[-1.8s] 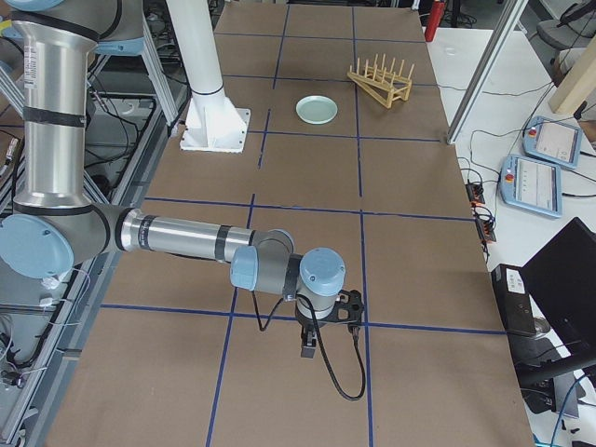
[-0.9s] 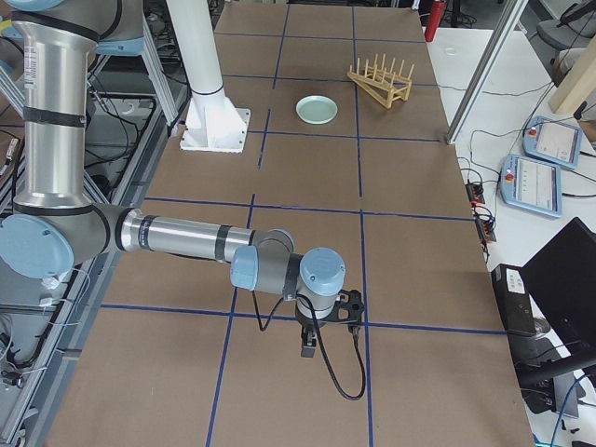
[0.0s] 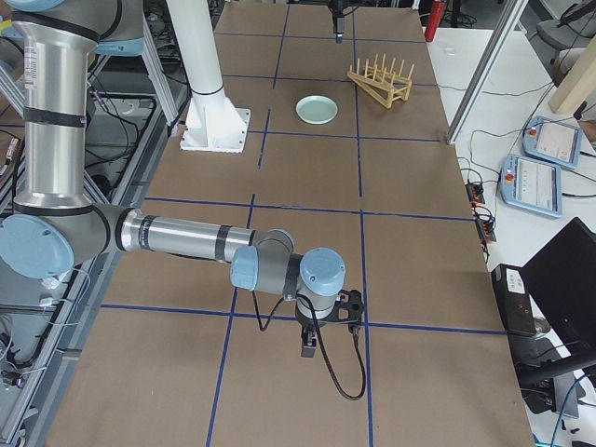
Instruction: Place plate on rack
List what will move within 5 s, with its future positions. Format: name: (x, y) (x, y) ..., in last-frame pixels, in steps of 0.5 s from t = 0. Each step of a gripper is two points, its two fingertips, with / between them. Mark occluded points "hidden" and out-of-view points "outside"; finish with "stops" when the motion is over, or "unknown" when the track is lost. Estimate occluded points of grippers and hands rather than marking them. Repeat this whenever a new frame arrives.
pale green plate: (317, 110) (317, 110) (317, 110) (317, 110) (317, 110) (317, 110) (316, 109) (316, 108) (322, 80) (346, 36) (358, 17)
robot's left gripper: (334, 39)/(337, 47) (324, 62)/(325, 73) (318, 82)/(319, 95) (316, 101)/(317, 114) (315, 112)/(317, 125) (316, 118)/(318, 130) (317, 121)/(318, 129) (317, 124)/(317, 124) (322, 93)/(322, 93) (349, 42)/(349, 42) (369, 4)/(369, 5)

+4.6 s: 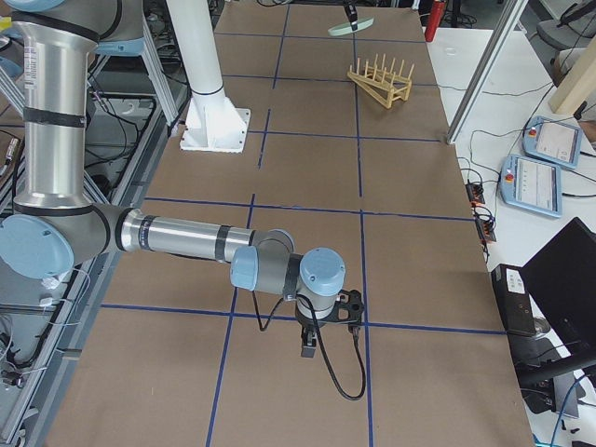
pale green plate: (351, 27) (359, 15) (367, 2) (374, 1) (381, 2) (384, 12) (391, 22) (397, 33) (401, 42) (400, 48) (399, 54)
robot's left gripper: (354, 34)/(354, 35) outside outside outside outside outside (398, 8)/(399, 7) (404, 20)/(404, 19) (406, 27)/(406, 26) (406, 33)/(406, 33) (404, 41)/(404, 40)

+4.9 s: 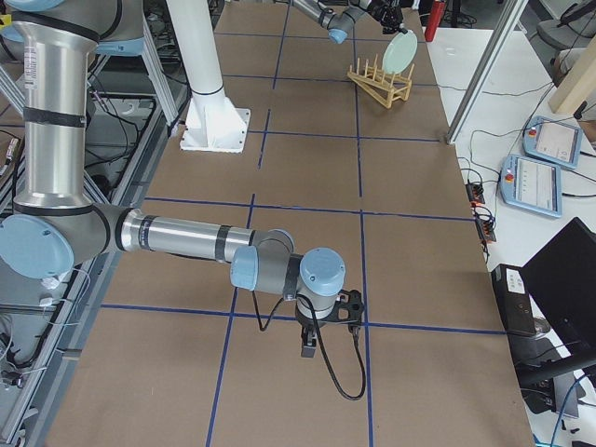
pale green plate: (399, 52) (399, 57) (399, 62) (399, 66) stops
robot's left gripper: (404, 39)/(404, 38) (404, 44)/(404, 43) (404, 48)/(404, 48) (400, 54)/(406, 46) (397, 56)/(406, 42) (397, 47)/(403, 39) (387, 25)/(390, 25) (383, 7)/(382, 16) outside/(374, 4) outside/(359, 5) outside/(339, 1)

